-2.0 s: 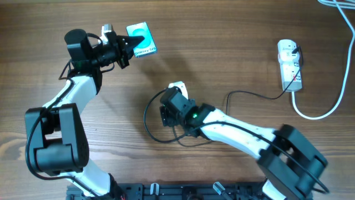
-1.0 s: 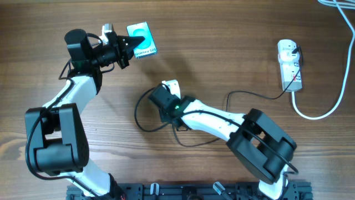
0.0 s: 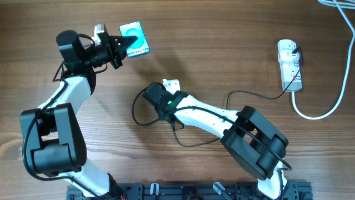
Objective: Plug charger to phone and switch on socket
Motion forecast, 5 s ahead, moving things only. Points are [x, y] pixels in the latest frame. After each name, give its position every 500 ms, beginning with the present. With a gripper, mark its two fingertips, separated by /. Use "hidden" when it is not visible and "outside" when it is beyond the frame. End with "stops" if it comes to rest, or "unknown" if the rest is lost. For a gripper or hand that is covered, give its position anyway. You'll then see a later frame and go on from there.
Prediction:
blue Galaxy phone: [135, 39] [135, 39] [135, 40] [141, 48] [160, 55] [171, 59] [181, 62] [186, 56] [189, 56] stops
black charger cable plug: hidden hidden hidden [186, 96] [185, 103] [185, 106] [187, 98] [192, 94] [192, 91] [194, 87] [193, 86]
robot's left gripper: [136, 40]/[136, 40] [136, 40]/[136, 40] [136, 40]/[136, 40] [140, 46]/[140, 46] [169, 59]/[169, 59] [173, 60]/[173, 60] [182, 63]/[183, 63] [188, 56]/[188, 56] [192, 56]/[192, 55] stops
robot's right gripper: [171, 109]/[176, 108] [172, 109]/[172, 109] [169, 119]/[170, 119] [182, 102]/[182, 102] [188, 108]/[188, 108] [185, 108]/[186, 108] [189, 102]/[189, 102] [194, 99]/[194, 99] [192, 94]/[192, 94] [194, 91]/[194, 91] [193, 90]/[193, 90]

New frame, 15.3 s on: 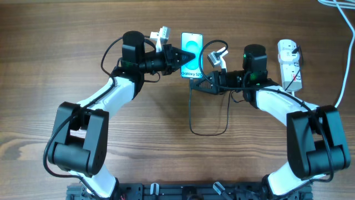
blue Galaxy phone: [192, 56] [191, 56] [192, 55] [191, 55] [191, 58] [194, 63] [190, 57] [187, 64] [183, 74] [180, 81] [178, 83]
black charger cable plug: [191, 82] [191, 82] [191, 82] [191, 82] [191, 84] [191, 90] [191, 84] [187, 89] [183, 98] [180, 104] [178, 105]
robot's left gripper: [194, 57]/[194, 57] [194, 57]/[194, 57] [194, 57]/[194, 57] [194, 58]/[194, 57] [194, 61]/[194, 61] [196, 65]/[197, 65] [192, 57]/[192, 57] [184, 67]/[184, 67] [183, 77]/[183, 77] [180, 82]/[180, 82] [175, 85]/[182, 82]
robot's right gripper: [192, 85]/[192, 85] [192, 85]/[192, 85] [193, 84]/[193, 85] [193, 84]/[193, 84] [194, 79]/[195, 80] [202, 72]/[203, 75] [203, 81]/[204, 84] [202, 86]/[207, 88] [204, 82]/[212, 82] [205, 83]/[214, 83] [206, 83]/[215, 82]

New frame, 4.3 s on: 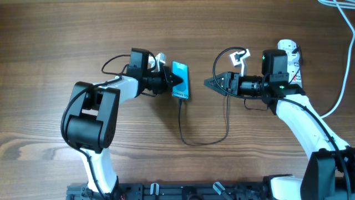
robot's left gripper: [181, 81]/[182, 81] [177, 85]/[180, 83] [172, 85]/[187, 77] [161, 87]/[176, 74] [148, 91]/[164, 76] [134, 97]/[152, 82] [138, 98]/[158, 85] stops
robot's right gripper: [205, 83]/[213, 83] [206, 82]/[215, 83] [209, 81]/[219, 82] [225, 78]/[238, 83] [263, 64]/[264, 64] [322, 53]/[322, 53] [318, 58]/[318, 58] [309, 64]/[309, 64] [306, 65]/[306, 65] [299, 62]/[299, 62] [297, 64]/[297, 64]

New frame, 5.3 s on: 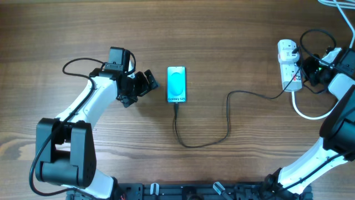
robot's left gripper: [138, 98]/[158, 85] [138, 98]/[158, 85] [138, 98]/[158, 85] [138, 98]/[158, 85] [138, 100]/[158, 87] [137, 101]/[159, 90] [148, 100]/[173, 98] [137, 103]/[165, 107] [133, 104]/[161, 108] [132, 104]/[161, 108] [89, 122]/[119, 119]
robot's right gripper: [298, 63]/[298, 63] [296, 62]/[296, 62] [294, 64]/[294, 64] [293, 71]/[293, 71] [325, 65]/[325, 65] [285, 61]/[285, 61] [251, 90]/[251, 90] [243, 105]/[265, 104] [240, 106]/[268, 107] stops

